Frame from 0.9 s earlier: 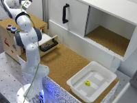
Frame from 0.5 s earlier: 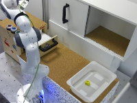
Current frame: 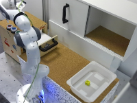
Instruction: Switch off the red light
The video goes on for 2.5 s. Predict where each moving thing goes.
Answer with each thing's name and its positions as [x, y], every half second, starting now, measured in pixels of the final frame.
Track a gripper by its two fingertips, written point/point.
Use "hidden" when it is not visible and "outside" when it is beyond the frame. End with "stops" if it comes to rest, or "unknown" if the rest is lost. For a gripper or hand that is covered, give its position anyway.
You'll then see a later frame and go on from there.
gripper: [13, 15]/[9, 19] [11, 15]/[7, 19] [9, 18]/[8, 19] [9, 20]/[9, 20] [10, 22]/[10, 22] [9, 20]/[9, 20]

